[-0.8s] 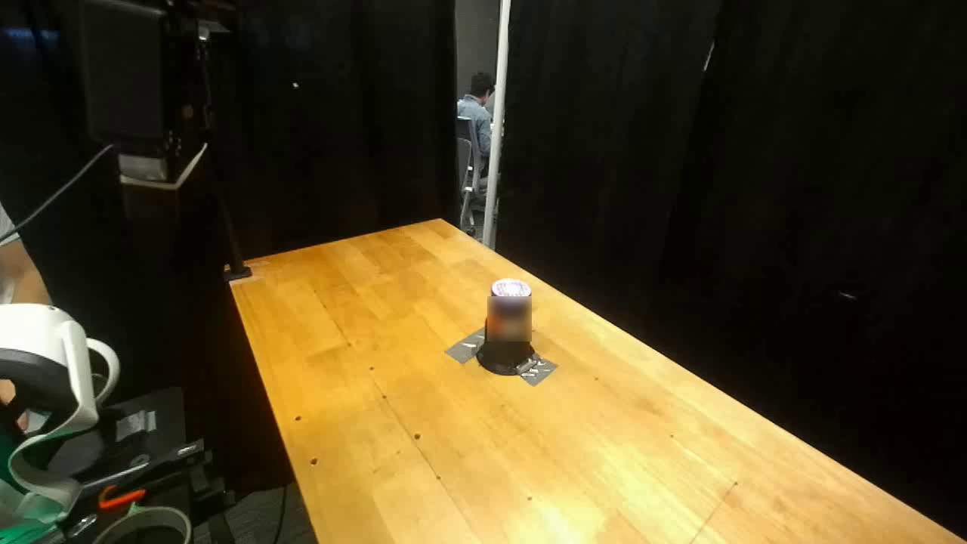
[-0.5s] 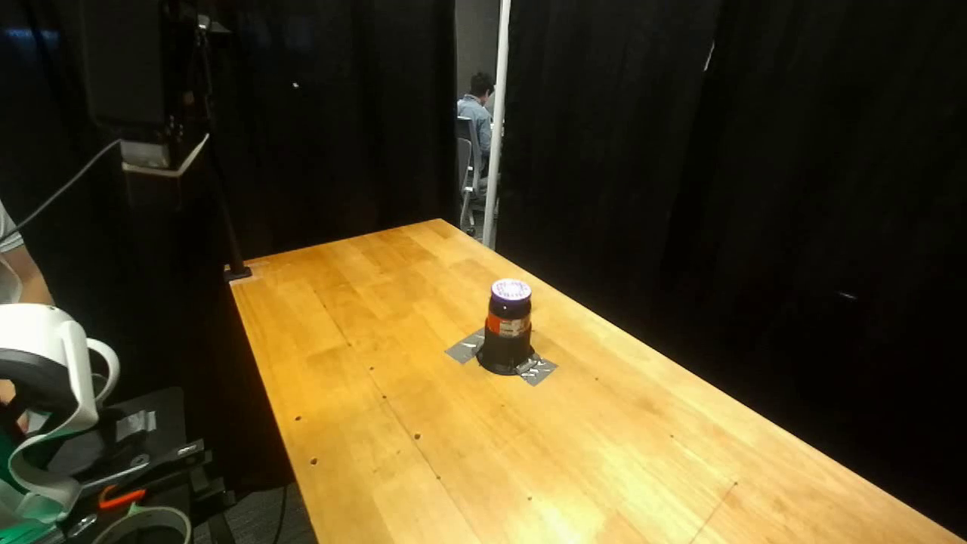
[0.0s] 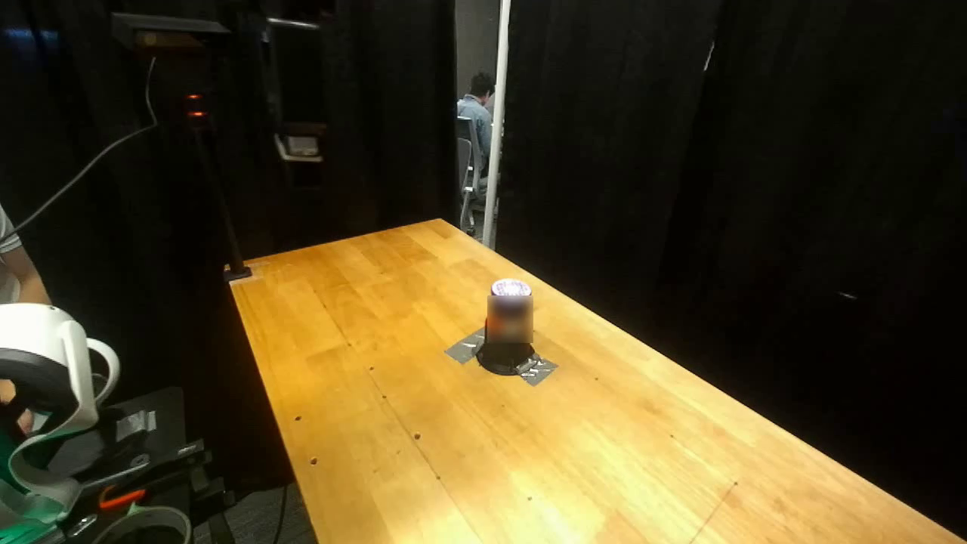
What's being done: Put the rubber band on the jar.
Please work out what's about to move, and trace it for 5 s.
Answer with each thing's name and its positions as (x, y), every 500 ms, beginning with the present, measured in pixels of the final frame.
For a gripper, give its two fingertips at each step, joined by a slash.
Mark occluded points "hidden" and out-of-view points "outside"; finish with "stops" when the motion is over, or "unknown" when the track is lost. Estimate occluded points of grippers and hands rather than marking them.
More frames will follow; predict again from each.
thin pale rubber band: (298, 150) (408, 187) (481, 226) (510, 258) (523, 279) (525, 293) (512, 300) (500, 306) stops
gripper: (303, 188)/(293, 165) (447, 207)/(415, 188) (501, 253)/(470, 229) (530, 278)/(501, 255) (538, 299)/(510, 275) (542, 314)/(515, 289) (539, 319)/(513, 293) (503, 325)/(481, 299) (491, 331)/(475, 307) (481, 328)/(476, 319) (477, 324)/(476, 321)

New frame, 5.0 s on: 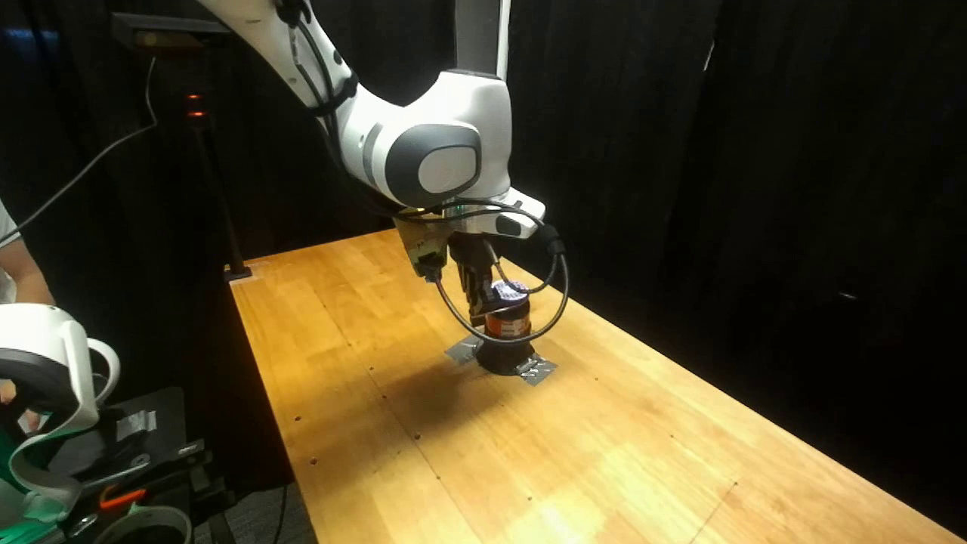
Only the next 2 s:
gripper: (477, 324)/(476, 321) (479, 314)/(478, 311) (476, 305)/(475, 301) (482, 297)/(480, 293) (485, 294)/(482, 290)

